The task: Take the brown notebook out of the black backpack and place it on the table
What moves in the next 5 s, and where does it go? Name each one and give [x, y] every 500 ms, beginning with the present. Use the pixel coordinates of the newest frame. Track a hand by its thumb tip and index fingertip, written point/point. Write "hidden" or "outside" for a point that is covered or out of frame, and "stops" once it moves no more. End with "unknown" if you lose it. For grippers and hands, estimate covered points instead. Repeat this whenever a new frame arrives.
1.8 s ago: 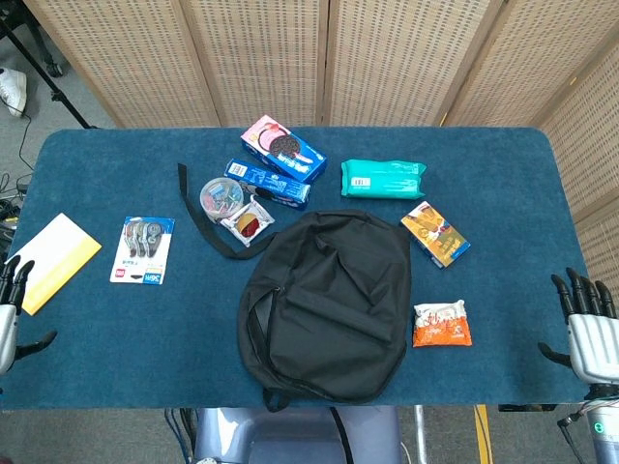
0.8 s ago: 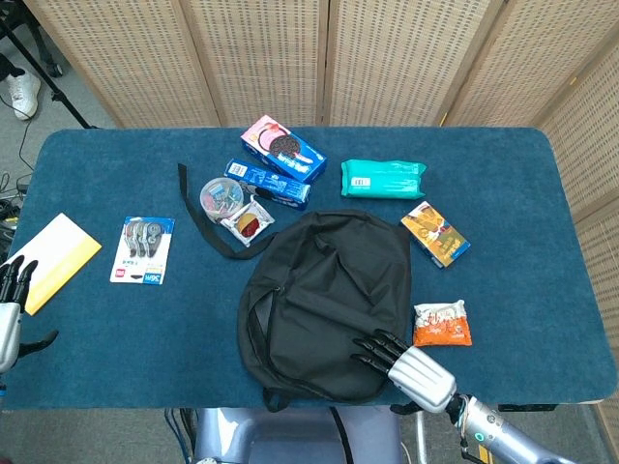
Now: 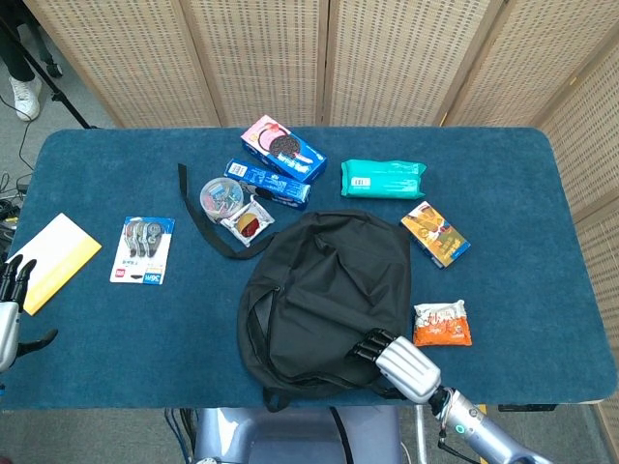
brown spiral notebook: hidden hidden [339, 314] [339, 314] [339, 314] [339, 314] [339, 314] [339, 314] [336, 313] [330, 313] [326, 314]
left robot hand: [57, 331]/[36, 260] [62, 329]/[43, 258] [92, 329]/[85, 258] [158, 337]/[169, 278] [219, 350]/[240, 311] [258, 360]/[279, 329] [285, 362]/[298, 339] [288, 359]/[295, 338] [279, 359]/[284, 338] [270, 359]/[276, 337] [273, 363]/[278, 343]
right robot hand: [368, 387]/[347, 355] [365, 358]/[350, 331] [368, 316]/[359, 285] [375, 289]/[372, 256] [376, 283]/[375, 249] [379, 279]/[381, 246] [382, 276]/[387, 245] [378, 279]/[380, 247] [361, 287]/[360, 258] [346, 295]/[344, 268] [341, 294]/[340, 268]

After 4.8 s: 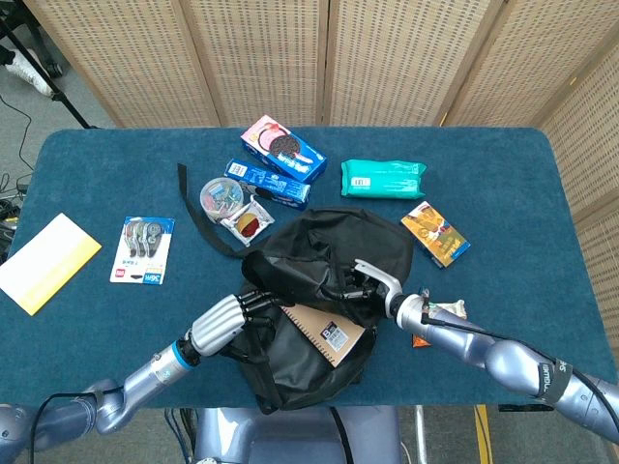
brown spiral notebook: [326, 313] [325, 314] [327, 314] [328, 314] [328, 311] [325, 306] [323, 306] [309, 304] [306, 309] [276, 292] [219, 242]
left robot hand: [268, 359]/[273, 337] [282, 371]/[286, 352] [292, 369]/[312, 338] [306, 362]/[331, 316] [316, 354]/[342, 305] [315, 340]/[344, 308] [309, 334]/[334, 322] [292, 321]/[313, 313] [283, 315]/[304, 309] [242, 296]/[264, 281] [183, 248]/[210, 238]
right robot hand: [340, 296]/[339, 270] [342, 292]/[341, 266] [346, 289]/[345, 264] [352, 286]/[351, 262] [358, 282]/[358, 259] [367, 277]/[367, 254] [379, 273]/[380, 249] [390, 269]/[393, 246] [398, 267]/[400, 246] [399, 273]/[404, 253] [400, 281]/[405, 260]

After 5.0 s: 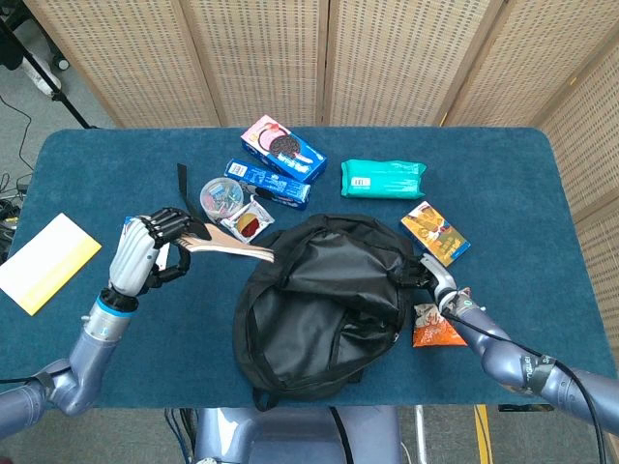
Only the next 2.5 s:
brown spiral notebook: [219, 242] [134, 240] [144, 271] [132, 305] stops
left robot hand: [183, 248]/[210, 238] [132, 247]/[152, 238] [144, 291]/[136, 219] [119, 288]/[102, 215] [93, 306]/[70, 235] [72, 328]/[47, 257]
right robot hand: [400, 281]/[405, 260] [398, 297]/[400, 275] [399, 309]/[399, 281] [433, 310]/[418, 271] [487, 307]/[473, 252] [508, 328]/[513, 261]

